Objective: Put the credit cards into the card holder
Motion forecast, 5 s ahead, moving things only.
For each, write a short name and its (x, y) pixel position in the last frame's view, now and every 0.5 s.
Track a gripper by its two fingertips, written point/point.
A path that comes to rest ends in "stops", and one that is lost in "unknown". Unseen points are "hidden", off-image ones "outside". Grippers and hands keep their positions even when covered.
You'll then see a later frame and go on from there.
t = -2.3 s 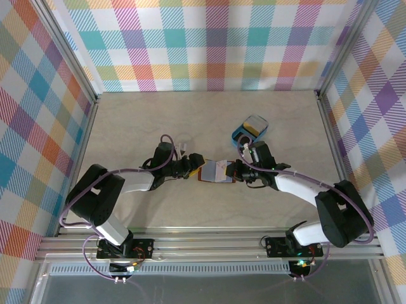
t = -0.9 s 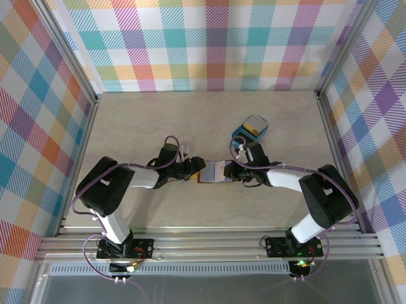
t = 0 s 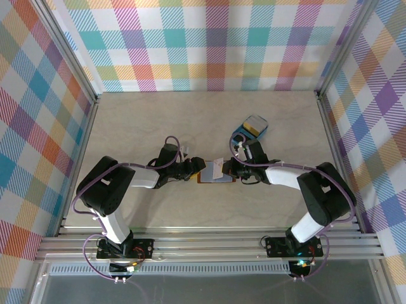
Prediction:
robot's right gripper: (223, 170)/(223, 170) (223, 171)/(223, 171) (222, 172)/(222, 172) (221, 173)/(221, 173) (222, 174)/(222, 174) (221, 175)/(222, 175) (220, 175)/(221, 175) (219, 174)/(219, 174) (217, 176)/(217, 176) (216, 175)/(216, 175) (215, 172)/(216, 173)

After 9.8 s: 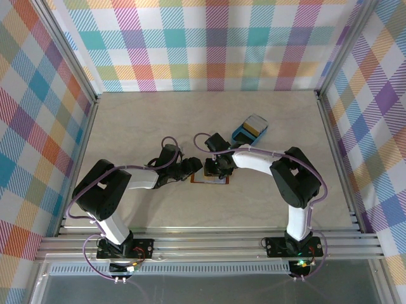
robot's right gripper: (208, 174)/(215, 174) (206, 174)/(212, 174) (207, 170)/(212, 170) (211, 171)/(215, 171) (209, 171)/(214, 171) (208, 171)/(213, 171) (205, 172)/(210, 172) (203, 171)/(210, 172) (214, 165)/(224, 166) (215, 168)/(225, 168) (215, 169)/(226, 169)

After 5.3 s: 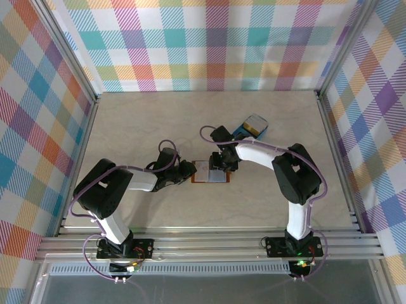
robot's right gripper: (214, 168)/(225, 168) (214, 168)/(224, 169) (212, 166)/(221, 167) (210, 168)/(219, 168) (208, 167)/(216, 168) (209, 168)/(219, 169) (209, 170)/(217, 170) (200, 167)/(208, 168) (201, 162)/(208, 163) (209, 159)/(217, 160) (221, 154)/(229, 156)

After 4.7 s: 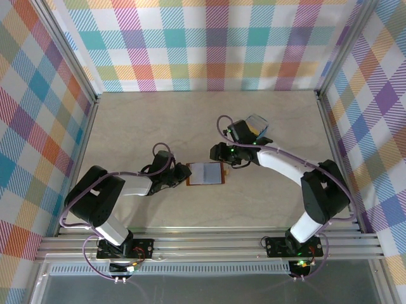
robot's left gripper: (188, 173)/(190, 172) (185, 172)/(187, 171) (183, 154)/(191, 152) (189, 149)/(200, 154) (193, 149)/(203, 155) stops
robot's right gripper: (212, 157)/(221, 158) (222, 153)/(230, 155) (239, 143)/(250, 140) (249, 136)/(262, 126) (252, 135)/(267, 119) (252, 132)/(264, 115) (251, 133)/(261, 115) (252, 130)/(261, 112) (252, 127)/(261, 112) (253, 125)/(258, 116) (253, 125)/(257, 119)

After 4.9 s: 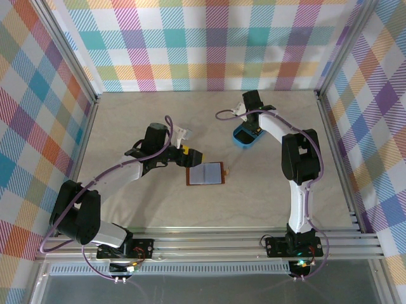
gold credit card: (253, 128) (253, 128) hidden hidden hidden (216, 156) (212, 156) (210, 156) (210, 156) (210, 156) (206, 146)
robot's left gripper: (193, 151)/(203, 157) (193, 151)/(203, 157) (193, 151)/(203, 157) (192, 151)/(203, 157) (189, 134)/(200, 134) (188, 143)/(195, 136) (188, 154)/(194, 146) (189, 153)/(194, 144) (195, 152)/(198, 144) (199, 157)/(200, 155) (196, 147)/(196, 147)
robot's right gripper: (253, 125)/(257, 118) (254, 123)/(256, 120) (253, 122)/(254, 122) (250, 123)/(250, 123) (235, 140)/(235, 140) (220, 161)/(220, 161) (213, 160)/(213, 160) (210, 159)/(210, 159) (211, 159)/(211, 159) (210, 159)/(210, 158) (214, 161)/(223, 147)

